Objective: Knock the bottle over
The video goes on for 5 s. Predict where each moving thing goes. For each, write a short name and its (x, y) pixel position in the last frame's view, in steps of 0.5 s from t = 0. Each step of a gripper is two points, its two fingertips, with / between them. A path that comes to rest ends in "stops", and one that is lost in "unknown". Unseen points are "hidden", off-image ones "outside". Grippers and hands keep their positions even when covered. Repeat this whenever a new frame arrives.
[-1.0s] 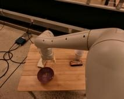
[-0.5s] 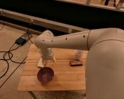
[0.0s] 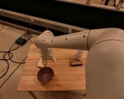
robot's right gripper: (44, 66)/(56, 64) (44, 66)/(56, 64) (44, 66)/(56, 64) (43, 65)/(55, 63) (37, 60)/(48, 58) (28, 56)/(39, 53) (22, 53)/(32, 49) (24, 49)/(33, 45) (25, 47)/(34, 43) (26, 45)/(34, 41) (27, 42)/(36, 39)

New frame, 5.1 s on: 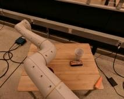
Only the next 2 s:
robot's right gripper: (28, 42)/(37, 38) (34, 44)/(42, 40) (35, 50)/(44, 45) stops

